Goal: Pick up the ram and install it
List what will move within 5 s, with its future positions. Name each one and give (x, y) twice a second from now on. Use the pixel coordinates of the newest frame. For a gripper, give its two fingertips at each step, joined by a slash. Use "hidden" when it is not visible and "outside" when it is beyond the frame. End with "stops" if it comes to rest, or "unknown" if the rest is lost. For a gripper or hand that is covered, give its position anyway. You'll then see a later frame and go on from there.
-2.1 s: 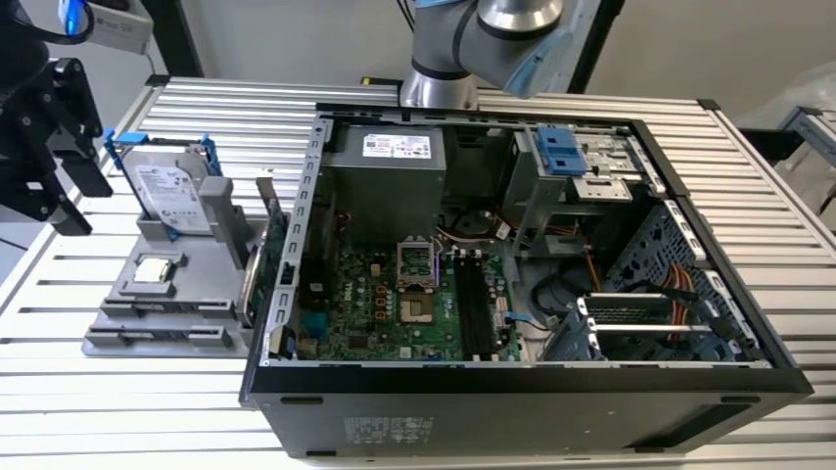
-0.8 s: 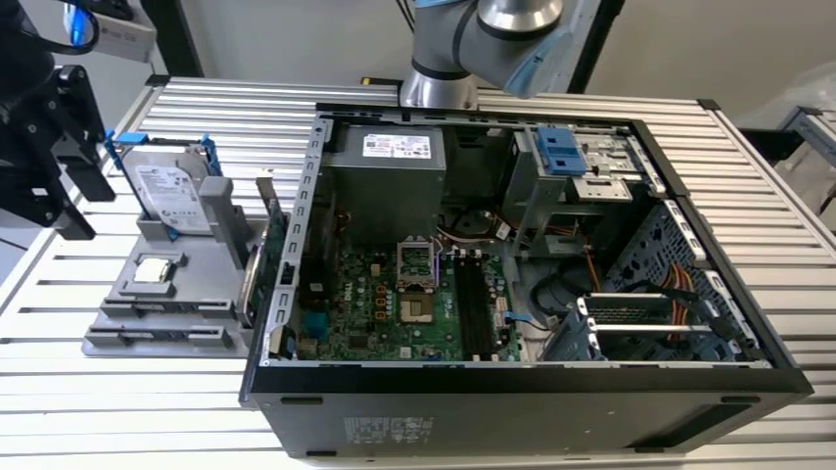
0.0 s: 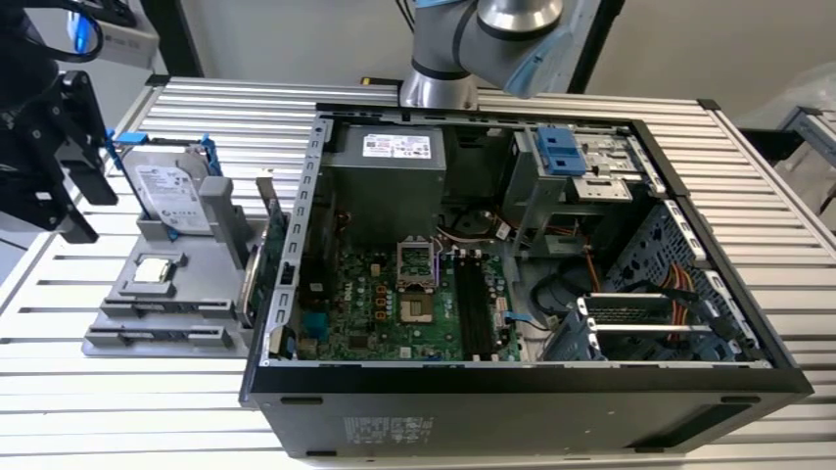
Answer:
gripper: (107, 173)/(64, 252) (108, 176)/(66, 254) (110, 178)/(68, 257) (112, 181)/(70, 260) (114, 184)/(73, 262) (115, 187)/(75, 265) (117, 189)/(77, 267) (118, 192)/(79, 270) (120, 195)/(82, 272) (122, 198)/(84, 275) (124, 201)/(86, 278)

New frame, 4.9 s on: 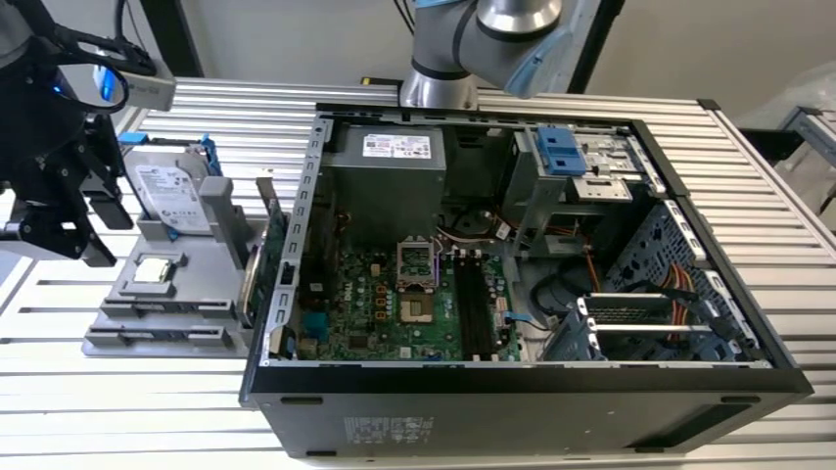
gripper: (124, 200)/(86, 277) (126, 203)/(89, 281) (128, 207)/(92, 284) (130, 210)/(94, 286) (132, 213)/(97, 290) (133, 216)/(98, 292) (135, 219)/(100, 295) (136, 221)/(102, 297) (138, 224)/(104, 300) (140, 227)/(107, 303) (142, 230)/(109, 305)

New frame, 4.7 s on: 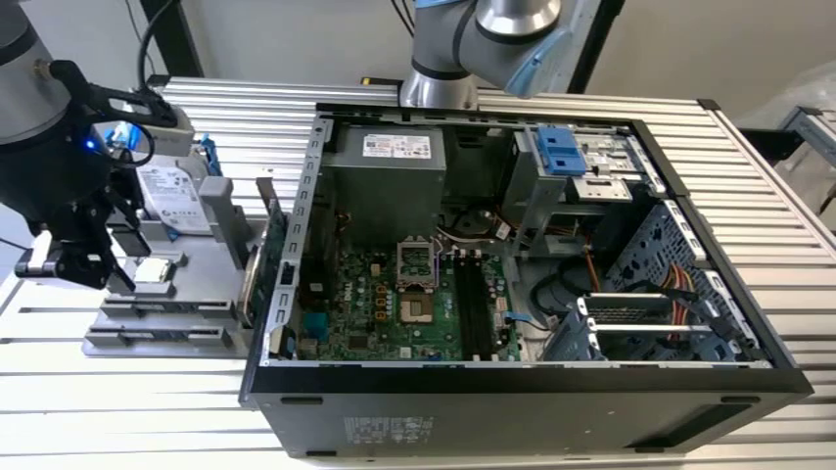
gripper: (141, 229)/(108, 304) (143, 231)/(109, 306) (144, 234)/(111, 309) (146, 237)/(114, 311) (147, 239)/(115, 313) (148, 241)/(116, 316) (149, 244)/(117, 318) (150, 246)/(118, 321) (150, 248)/(118, 323) stops

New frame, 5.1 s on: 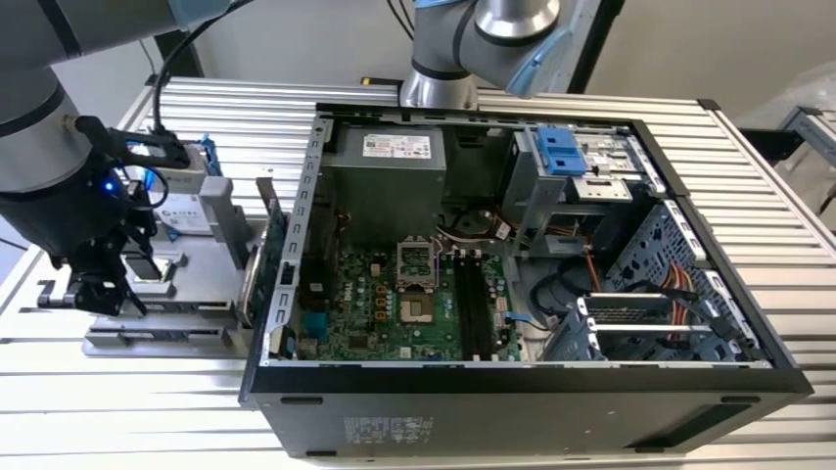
gripper: (153, 253)/(120, 328) (154, 257)/(122, 331) (155, 260)/(123, 334) (156, 263)/(124, 337) (157, 266)/(125, 340) (157, 269)/(126, 343) (158, 271)/(127, 346) (159, 274)/(128, 349) (160, 277)/(129, 351) stops

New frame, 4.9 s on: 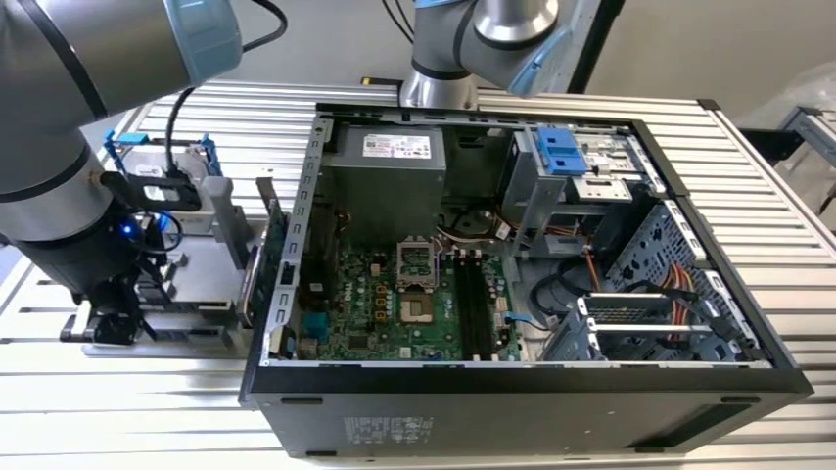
gripper: (162, 281)/(133, 354) (164, 283)/(134, 356) (166, 285)/(137, 358) (167, 288)/(138, 360) (168, 290)/(140, 362) (169, 292)/(141, 364) stops

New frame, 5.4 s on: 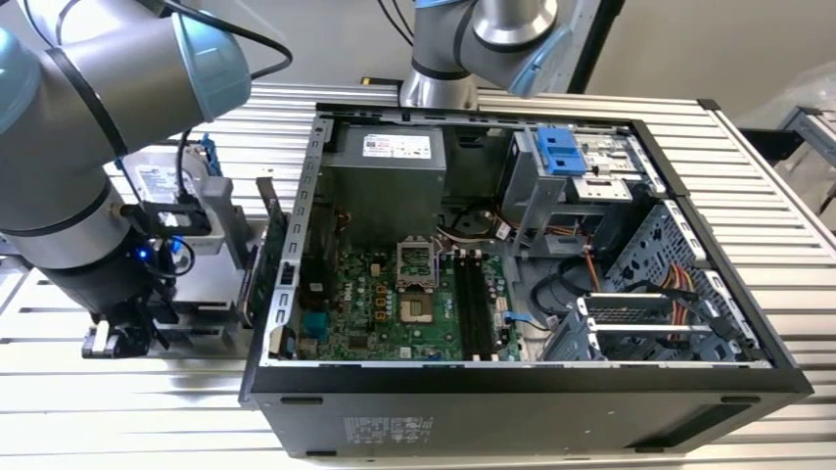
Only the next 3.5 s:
gripper: (172, 296)/(145, 368) (172, 295)/(145, 367) (163, 334)/(163, 334) stops

